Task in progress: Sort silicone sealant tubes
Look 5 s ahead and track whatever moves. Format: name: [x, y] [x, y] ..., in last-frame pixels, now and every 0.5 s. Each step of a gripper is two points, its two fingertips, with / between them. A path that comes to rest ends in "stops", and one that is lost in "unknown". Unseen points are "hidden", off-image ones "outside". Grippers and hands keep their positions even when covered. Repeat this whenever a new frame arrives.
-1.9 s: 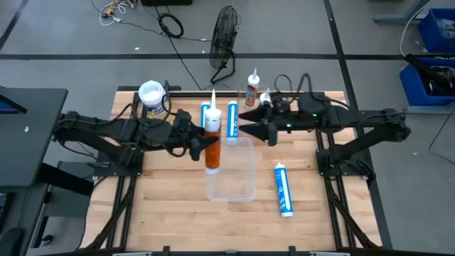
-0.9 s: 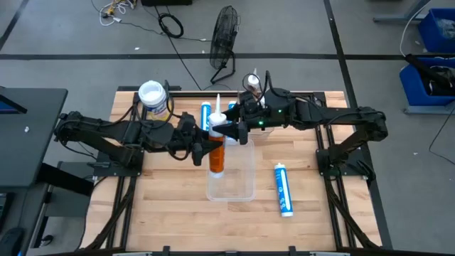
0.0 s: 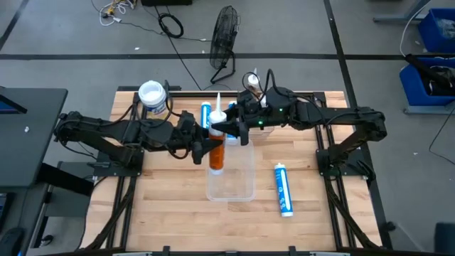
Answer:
orange sealant tube with white nozzle: [217, 137] [222, 122] [239, 104] [248, 100] [254, 105] [256, 109] [255, 114] [252, 116] stops
robot's left gripper: [219, 134]/[223, 142] [209, 120]/[215, 129] [190, 106]/[196, 115] [187, 100]/[194, 109] [186, 102]/[194, 110] [186, 104]/[194, 112] stops
robot's right gripper: [212, 124]/[213, 117] [217, 114]/[218, 105] [231, 96]/[236, 86] [239, 95]/[246, 85] [251, 97]/[260, 90] [251, 101]/[260, 95] [250, 104]/[258, 99] [245, 110]/[253, 105] [244, 111]/[252, 106] [243, 112]/[252, 106] [245, 109]/[255, 103]

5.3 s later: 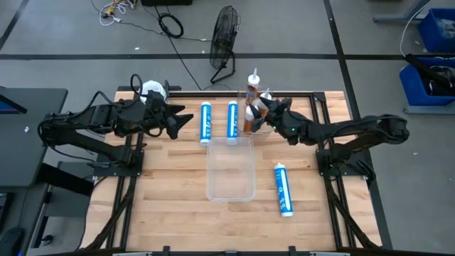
blue and white sealant tube: [284, 190] [284, 190] [284, 190] [284, 190] [284, 190] [284, 190] [284, 190] [284, 190] [282, 185] [278, 177] [268, 159]
robot's left gripper: [186, 107]/[194, 115] [185, 106]/[193, 114] [185, 105]/[193, 115] [185, 105]/[193, 114] [187, 109]/[194, 120] [188, 112]/[195, 123] [188, 112]/[195, 123] [188, 112]/[195, 123] [188, 111]/[195, 123] [189, 111]/[195, 122] [196, 117]/[197, 128]
robot's right gripper: [249, 105]/[259, 98] [256, 111]/[265, 103] [269, 130]/[277, 123] [278, 170]/[288, 164] [272, 189]/[288, 182] [277, 204]/[293, 198] [279, 210]/[295, 205] [279, 204]/[294, 201] [281, 202]/[290, 200] [279, 190]/[288, 188] [275, 165]/[284, 161]

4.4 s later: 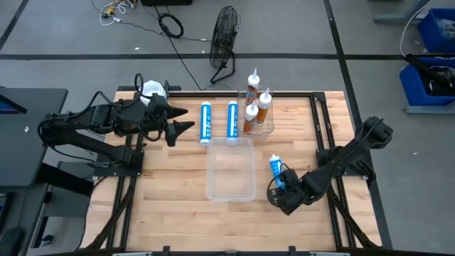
blue and white sealant tube: [280, 181] [270, 163] [259, 145] [240, 135] [235, 130] [235, 130] [234, 132] [232, 136] [232, 144] [239, 153] [238, 156]
robot's left gripper: [189, 111]/[195, 122] [195, 117]/[197, 129] [198, 116]/[196, 124] [213, 121]/[212, 129] [224, 112]/[224, 121] [235, 113]/[235, 123] [236, 112]/[235, 120] [235, 116]/[235, 125] [239, 134]/[239, 145] [245, 143]/[248, 154] [244, 148]/[246, 160]
robot's right gripper: [278, 195]/[286, 193] [278, 167]/[287, 164] [257, 162]/[264, 154] [235, 150]/[242, 142] [232, 148]/[237, 140] [231, 148]/[237, 139] [230, 149]/[236, 141] [248, 148]/[254, 136] [274, 121]/[280, 112] [275, 120]/[282, 110] [275, 117]/[282, 108]

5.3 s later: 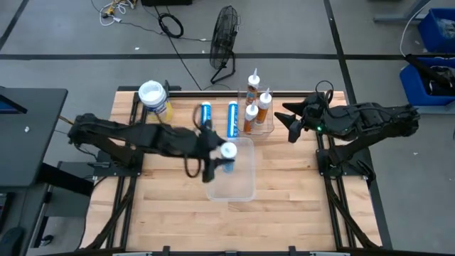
blue and white sealant tube: [228, 157] [210, 145] [200, 139] [221, 150] [228, 152] stops
robot's left gripper: [233, 144]/[234, 157] [183, 113]/[184, 126] [199, 127]/[200, 137] [221, 136]/[223, 146] [230, 143]/[232, 153] [230, 146]/[232, 156] [230, 145]/[233, 157] [226, 141]/[229, 153] [210, 115]/[212, 118] [194, 97]/[204, 97] [200, 93]/[211, 93]

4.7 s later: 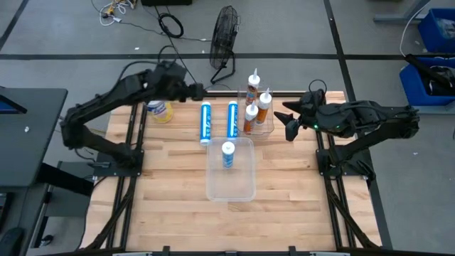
blue and white sealant tube: [205, 124] [205, 124] [205, 124] [205, 124] [205, 124] [204, 121] [201, 115] [198, 108] [195, 101] [200, 103] [212, 121]
robot's left gripper: [197, 92]/[207, 92] [200, 94]/[211, 94] [197, 97]/[209, 98] [197, 102]/[211, 103] [199, 106]/[212, 108] [199, 111]/[212, 113] [204, 114]/[211, 116] [204, 102]/[212, 105] [197, 82]/[204, 87] [205, 86]/[212, 93] [216, 106]/[222, 116]
robot's right gripper: [274, 112]/[282, 104] [275, 121]/[282, 112] [277, 120]/[286, 112] [279, 114]/[288, 107] [280, 114]/[289, 107] [280, 114]/[289, 107] [281, 113]/[290, 106] [281, 113]/[291, 106] [274, 109]/[282, 101] [266, 100]/[271, 93] [238, 118]/[244, 105]

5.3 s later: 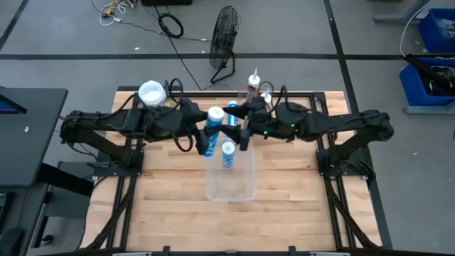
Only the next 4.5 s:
blue and white sealant tube: [213, 132] [213, 139] [214, 137] [214, 136] [217, 138] [222, 142] [227, 148] [228, 161] [227, 171] [232, 175]
robot's left gripper: [217, 116]/[222, 127] [218, 123]/[223, 135] [220, 123]/[224, 134] [219, 122]/[224, 134] [216, 117]/[223, 131] [195, 104]/[202, 123] [167, 86]/[172, 102] [163, 83]/[167, 99] stops
robot's right gripper: [216, 126]/[223, 110] [211, 128]/[218, 113] [211, 125]/[216, 113] [212, 122]/[215, 113] [214, 119]/[216, 110] [218, 119]/[222, 109] [222, 142]/[226, 131] [220, 161]/[226, 149] [217, 167]/[225, 157] [225, 171]/[232, 162]

